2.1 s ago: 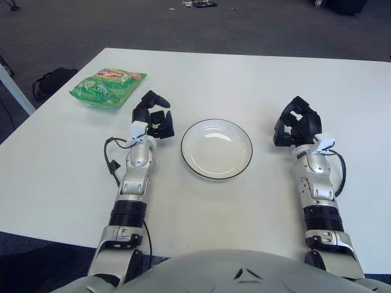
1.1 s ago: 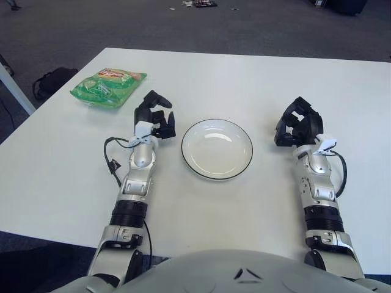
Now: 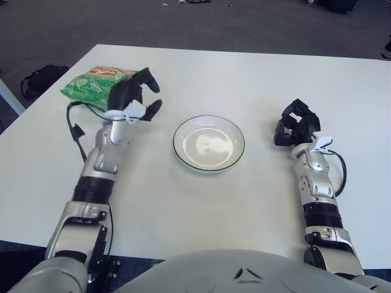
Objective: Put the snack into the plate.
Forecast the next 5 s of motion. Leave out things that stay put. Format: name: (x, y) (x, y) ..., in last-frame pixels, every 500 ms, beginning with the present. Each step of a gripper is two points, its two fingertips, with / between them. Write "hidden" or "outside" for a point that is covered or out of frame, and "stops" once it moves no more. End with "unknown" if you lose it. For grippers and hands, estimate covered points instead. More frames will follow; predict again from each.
green chip bag: (100, 86) (100, 86) (100, 86) (100, 86) (100, 86) (99, 86) (99, 85) (100, 84) (104, 84) (113, 86) (125, 91)
left gripper: (161, 101)/(158, 92) (159, 96)/(156, 87) (153, 91)/(149, 82) (144, 86)/(136, 76) (132, 84)/(120, 72) (122, 87)/(102, 68) (114, 93)/(91, 70) (113, 96)/(91, 73) (121, 99)/(99, 78) (129, 106)/(112, 83) (137, 115)/(127, 90)

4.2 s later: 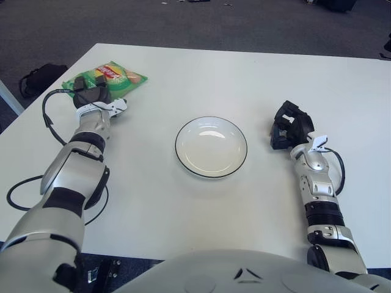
green chip bag: (105, 84) (118, 88) (130, 93) (143, 98) stops
left gripper: (125, 101)/(103, 79) (132, 110)/(118, 86) (140, 119)/(133, 93) (147, 128)/(148, 100) (148, 126)/(147, 99) (151, 115)/(146, 88) (152, 96)/(143, 68) (154, 86)/(143, 57) (159, 82)/(144, 53) (165, 83)/(148, 55) (168, 95)/(152, 71)

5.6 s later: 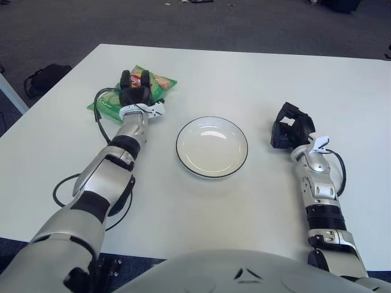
green chip bag: (133, 95) (127, 95) (123, 96) (120, 99) (123, 99) (128, 98) (133, 97) stops
left gripper: (163, 101)/(145, 73) (158, 102)/(139, 72) (155, 104)/(137, 81) (148, 105)/(137, 82) (149, 102)/(142, 82) (151, 99)/(149, 81) (153, 96)/(155, 81) (159, 85)/(160, 70) (164, 81)/(166, 65) (168, 81)/(171, 65) (164, 85)/(160, 63)
right gripper: (275, 124)/(277, 121) (274, 125)/(276, 123) (272, 126)/(273, 125) (271, 127)/(270, 130) stops

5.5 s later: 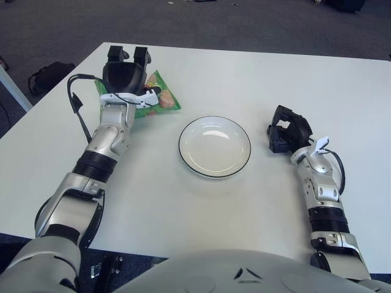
green chip bag: (136, 97) (134, 95) (135, 95) (135, 93) (135, 93) (135, 92) (134, 92) (131, 93) (136, 89) (148, 78) (167, 82)
left gripper: (159, 89)/(149, 60) (152, 93)/(137, 63) (155, 105)/(144, 76) (152, 108)/(142, 81) (152, 107)/(141, 82) (151, 106)/(139, 82) (147, 106)/(139, 82) (143, 102)/(141, 81) (147, 94)/(150, 74) (157, 87)/(162, 61) (172, 94)/(181, 66)

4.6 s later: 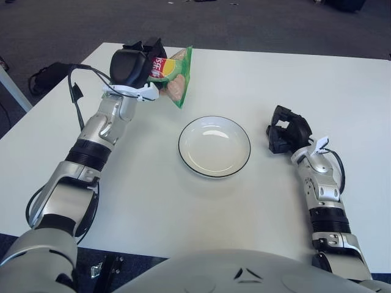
green chip bag: (151, 75) (171, 83) (192, 92) (210, 100) (218, 109) (225, 118) (224, 124) (218, 126) (215, 127) (213, 128) (213, 128)
left gripper: (159, 86)/(164, 59) (176, 95)/(185, 68) (192, 105)/(205, 77) (206, 114)/(223, 87) (214, 123)/(233, 97) (221, 132)/(242, 108) (222, 138)/(246, 115) (218, 141)/(244, 118) (216, 145)/(244, 120) (213, 155)/(247, 122) (213, 156)/(253, 112)

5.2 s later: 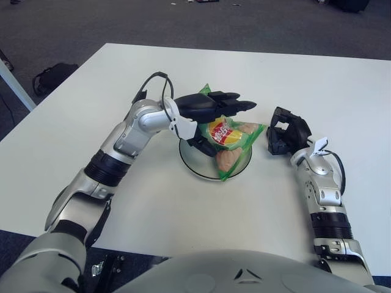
green chip bag: (213, 128) (213, 128) (213, 128) (213, 128) (213, 128) (213, 128) (212, 128) (207, 130) (206, 132) (208, 135) (208, 135)
left gripper: (214, 154)/(256, 104) (207, 141)/(245, 78) (192, 127)/(220, 58) (166, 103)/(172, 42) (143, 78)/(128, 32) (141, 71)/(124, 52) (149, 105)/(141, 88) (152, 123)/(148, 112) (157, 131)/(155, 121) (162, 131)/(160, 121) (161, 130)/(159, 120)
right gripper: (271, 128)/(268, 133) (270, 128)/(267, 133) (269, 128)/(267, 132) (269, 128)/(267, 132) (269, 128)/(267, 132) (269, 128)/(267, 132) (271, 127)/(268, 131) (276, 122)/(274, 126) stops

